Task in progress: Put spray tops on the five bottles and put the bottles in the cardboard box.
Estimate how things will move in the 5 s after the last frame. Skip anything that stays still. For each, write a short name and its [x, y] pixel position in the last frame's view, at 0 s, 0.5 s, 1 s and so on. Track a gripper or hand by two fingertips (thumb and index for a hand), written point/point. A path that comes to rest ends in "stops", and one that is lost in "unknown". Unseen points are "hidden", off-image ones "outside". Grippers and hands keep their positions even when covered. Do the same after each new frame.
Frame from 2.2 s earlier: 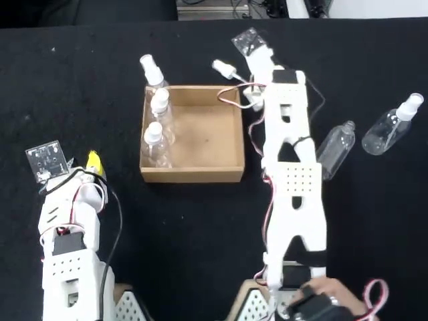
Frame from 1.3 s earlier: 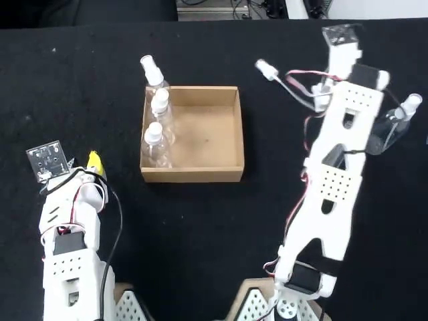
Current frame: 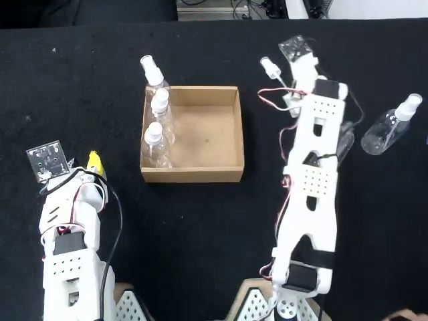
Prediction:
white spray top with tube: [284, 86] [284, 86] [284, 87] [283, 88] [284, 88] [285, 87] [284, 88] hidden hidden [295, 82] [294, 83]
right gripper: [297, 115]/[307, 111] [320, 127]/[330, 126] [299, 109]/[310, 107] [288, 105]/[298, 100] [299, 116]/[309, 113] [314, 109]/[325, 108] [288, 77]/[299, 74] [278, 83]/[289, 79] [290, 100]/[301, 98] [307, 91]/[319, 91] [300, 80]/[311, 79]
human hand: [391, 320]/[384, 318] outside [352, 320]/[330, 304] [336, 320]/[325, 304] [399, 320]/[391, 316] [367, 316]/[351, 295] [310, 299]/[296, 260] [316, 302]/[298, 267] [356, 317]/[340, 282] [369, 303]/[353, 276] [329, 291]/[322, 270]

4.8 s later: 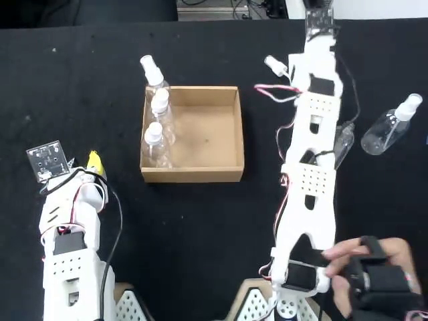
white spray top with tube: [295, 82] [294, 84] [263, 110] [246, 125] stops
right gripper: [303, 74]/[314, 74] [296, 90]/[307, 88] [282, 102]/[293, 101] [269, 110]/[280, 109] [256, 112]/[267, 111] [254, 112]/[266, 112] [260, 109]/[271, 111] [261, 108]/[271, 112] [254, 107]/[265, 112] stops
human hand: [335, 280]/[323, 254] [319, 308]/[320, 294] outside outside [284, 320]/[264, 320] [292, 320]/[273, 319] [290, 320]/[271, 319] [276, 320]/[255, 319] [264, 320]/[240, 318] [264, 320]/[241, 316] [265, 320]/[245, 315]

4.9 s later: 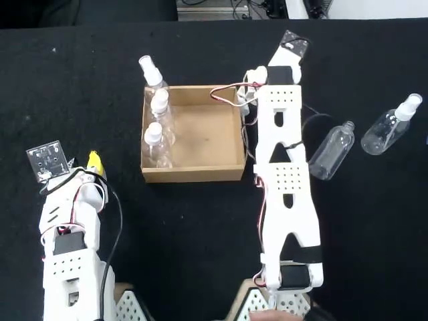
white spray top with tube: [245, 125] [245, 125] [245, 125] [246, 125] [248, 126] [248, 126] [247, 126] [253, 126] [254, 126] [268, 127] [272, 128]
right gripper: [252, 107]/[263, 112] [253, 105]/[263, 110] [250, 105]/[261, 110] [258, 106]/[268, 111] [267, 105]/[277, 110] [254, 103]/[265, 108] [246, 108]/[259, 112] [268, 104]/[281, 109] [253, 106]/[266, 110] [268, 110]/[281, 114] [268, 103]/[282, 105]
human hand: [269, 320]/[249, 314] [265, 320]/[245, 318] outside outside [326, 320]/[309, 312] outside outside outside [284, 320]/[263, 318] outside outside

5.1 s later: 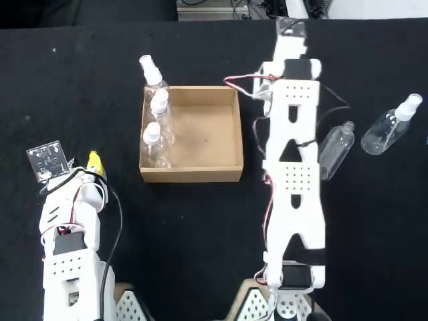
white spray top with tube: [272, 128] hidden hidden hidden [350, 203] hidden [370, 239] stops
right gripper: [266, 101]/[281, 103] [265, 111]/[278, 112] [289, 112]/[301, 113] [317, 118]/[328, 120] [337, 162]/[348, 164] [353, 197]/[364, 198] [368, 201]/[382, 203] [376, 155]/[397, 163] [377, 125]/[403, 137] [374, 125]/[400, 139] [373, 125]/[400, 139]

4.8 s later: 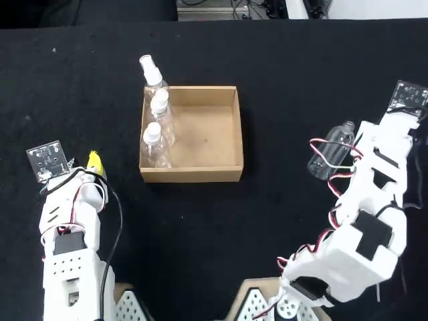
clear bottle with white sprayer: hidden hidden hidden [393, 125] [393, 120] [393, 96] [270, 75] [227, 81] [215, 90] [212, 88] [212, 89]
right gripper: [373, 125]/[399, 140] [374, 124]/[400, 139] [377, 121]/[401, 136] [380, 119]/[402, 133] [380, 114]/[402, 129] [375, 96]/[400, 111] [249, 85]/[277, 90] [210, 89]/[236, 91] [201, 94]/[226, 95] [198, 92]/[226, 90] [198, 93]/[226, 91]

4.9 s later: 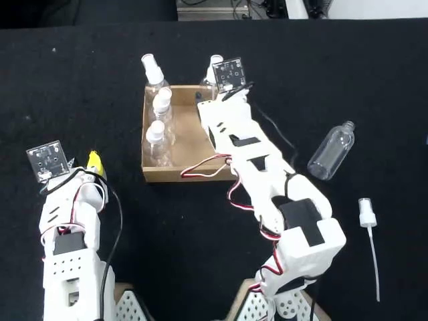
white spray top with tube: [370, 239] [370, 239] [370, 239] [370, 239] [370, 239] [370, 239] [370, 239] hidden hidden [359, 231] hidden
left gripper: [92, 152]/[74, 159] [92, 152]/[74, 159] [92, 152]/[74, 159] [92, 152]/[74, 159] [92, 152]/[74, 159] [92, 152]/[74, 159] [92, 152]/[74, 159] [92, 152]/[74, 159] [92, 152]/[74, 159] [92, 152]/[74, 159] [71, 151]/[54, 161]
right gripper: [198, 92]/[226, 90] [198, 96]/[226, 93] [198, 100]/[226, 95] [198, 104]/[225, 98] [201, 107]/[230, 100] [245, 117]/[278, 114] [316, 146]/[350, 149] [345, 194]/[369, 198] [359, 213]/[375, 216] [351, 205]/[364, 207] [269, 207]/[281, 203]

